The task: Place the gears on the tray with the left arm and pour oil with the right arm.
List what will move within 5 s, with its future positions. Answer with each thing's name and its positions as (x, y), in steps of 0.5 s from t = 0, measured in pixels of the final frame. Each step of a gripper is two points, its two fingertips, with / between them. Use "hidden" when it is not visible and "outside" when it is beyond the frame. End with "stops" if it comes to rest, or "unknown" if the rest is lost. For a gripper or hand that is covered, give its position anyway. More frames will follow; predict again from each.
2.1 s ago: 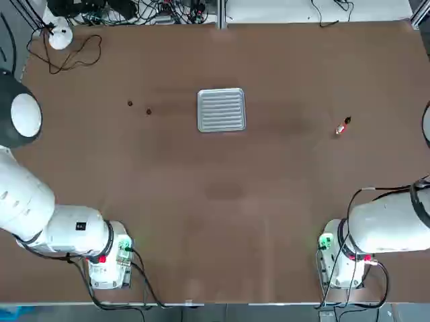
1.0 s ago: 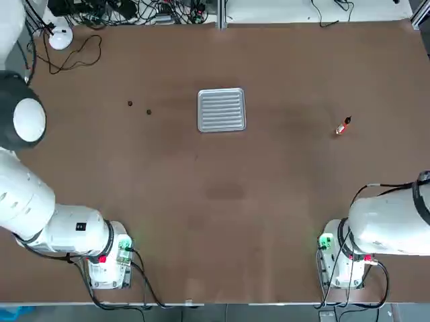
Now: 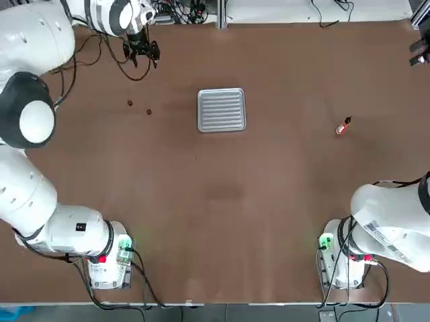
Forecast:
small black gear: (148, 111) (148, 111) (148, 111) (148, 111) (148, 111) (148, 111) (148, 111) (148, 111) (148, 111) (148, 111) (157, 108)
small oil bottle with red label: (343, 126) (343, 126) (343, 126) (343, 126) (343, 126) (343, 126) (343, 126) (343, 125) (342, 117) (340, 104) (339, 96)
left gripper: (136, 66)/(156, 67) (144, 88)/(162, 89) (142, 99)/(160, 101) (142, 105)/(159, 107) (142, 108)/(158, 110) (141, 110)/(157, 112) (143, 111)/(155, 112) (144, 111)/(153, 112) (146, 111)/(152, 112) (147, 111)/(151, 112) (155, 107)/(160, 108)
right gripper: (410, 48)/(410, 63) (384, 82)/(388, 102) (363, 101)/(367, 121) (351, 107)/(355, 127) (345, 112)/(349, 130) (341, 117)/(344, 132) (340, 119)/(343, 130) (340, 121)/(342, 128) (339, 114)/(340, 120) (337, 101)/(339, 107) (336, 92)/(338, 99)

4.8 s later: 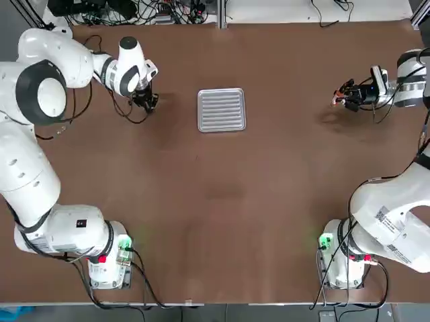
small black gear: (148, 111) (170, 103) (191, 95) (208, 104) (212, 114) (216, 112) (219, 111) stops
small oil bottle with red label: (339, 97) (339, 94) (340, 91) (343, 85) (341, 76) (339, 74) (339, 71) (337, 69) (330, 68) (324, 70) (324, 70)
left gripper: (147, 111)/(151, 111) (168, 103)/(172, 103) (189, 95)/(193, 95) (206, 105)/(210, 103) (210, 115)/(214, 113) (214, 113)/(218, 111) (214, 111)/(223, 109) (209, 103)/(224, 99) (197, 87)/(214, 82) (170, 76)/(188, 73) (139, 77)/(157, 78)
right gripper: (336, 93)/(338, 100) (337, 90)/(339, 97) (337, 87)/(339, 94) (340, 80)/(341, 88) (338, 72)/(339, 79) (336, 68)/(338, 76) (335, 65)/(337, 72) (334, 64)/(335, 71) (326, 63)/(329, 71) (320, 65)/(323, 71) (320, 64)/(323, 70)

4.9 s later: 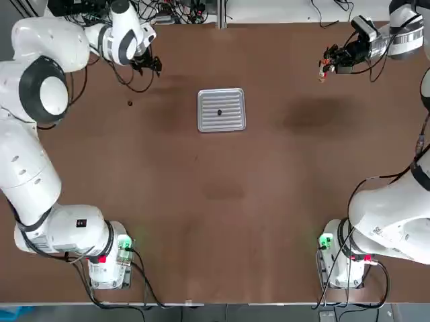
small black gear: (130, 103) (130, 103) (130, 103) (130, 103) (130, 103) (130, 103) (138, 102) (158, 97) (183, 95) (209, 102) (217, 112)
small oil bottle with red label: (324, 70) (323, 71) (320, 74) (308, 81) (303, 84) (299, 90) (295, 97) (291, 100) (288, 103) (284, 104) (275, 105)
left gripper: (142, 75)/(159, 76) (129, 86)/(146, 87) (120, 96)/(135, 98) (124, 102)/(136, 104) (126, 103)/(134, 105) (127, 103)/(132, 104) (136, 102)/(140, 102) (156, 97)/(160, 97) (181, 96)/(185, 95) (207, 103)/(211, 102) (215, 112)/(220, 110)
right gripper: (320, 64)/(323, 70) (319, 66)/(322, 71) (316, 69)/(319, 74) (304, 77)/(307, 82) (300, 81)/(303, 85) (296, 88)/(299, 91) (291, 94)/(294, 97) (288, 97)/(290, 100) (284, 100)/(287, 103) (280, 102)/(284, 104) (271, 104)/(274, 106)

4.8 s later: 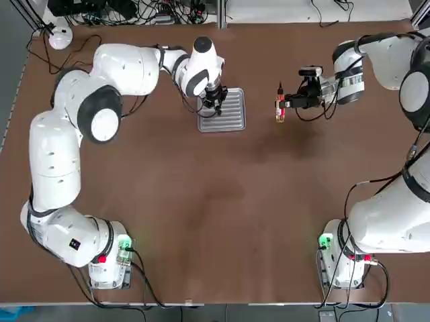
small oil bottle with red label: (280, 105) (266, 107) (254, 107) (244, 103) (235, 99) (228, 101) (224, 107) (222, 110) (221, 111) (220, 112) (219, 114)
left gripper: (216, 111)/(220, 110) (213, 113)/(220, 111) (207, 110)/(217, 107) (188, 84)/(202, 81) (168, 59)/(187, 56) (132, 42)/(150, 40) (102, 24)/(122, 23) outside outside outside (78, 11)/(99, 11)
right gripper: (276, 103)/(279, 105) (263, 105)/(266, 107) (251, 105)/(253, 108) (242, 102)/(244, 105) (233, 98)/(236, 103) (225, 97)/(227, 103) (221, 103)/(223, 109) (220, 105)/(221, 113) (219, 105)/(220, 113) stops

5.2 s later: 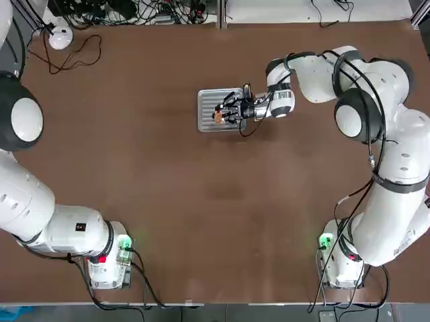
small oil bottle with red label: (218, 116) (218, 111) (226, 87) (258, 82) (290, 77) (307, 85) (319, 95) (329, 104) (328, 110) (326, 114) (325, 116)
right gripper: (216, 109)/(218, 118) (216, 103)/(218, 112) (223, 80)/(226, 87) (255, 78)/(258, 83) (288, 77)/(291, 79) (304, 84)/(307, 87) (317, 93)/(319, 98) (326, 101)/(328, 108) (325, 106)/(327, 113) (324, 110)/(326, 116) (322, 112)/(325, 118)

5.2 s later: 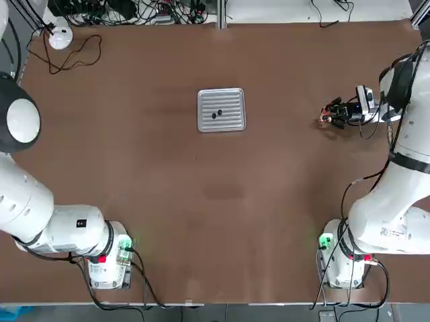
right gripper: (322, 112)/(325, 119) (322, 110)/(325, 120) (325, 103)/(327, 122) (329, 92)/(332, 113) (334, 81)/(337, 103) (340, 70)/(343, 92) (352, 54)/(355, 70) (362, 50)/(361, 62) (370, 44)/(379, 47) (377, 39)/(394, 36) outside

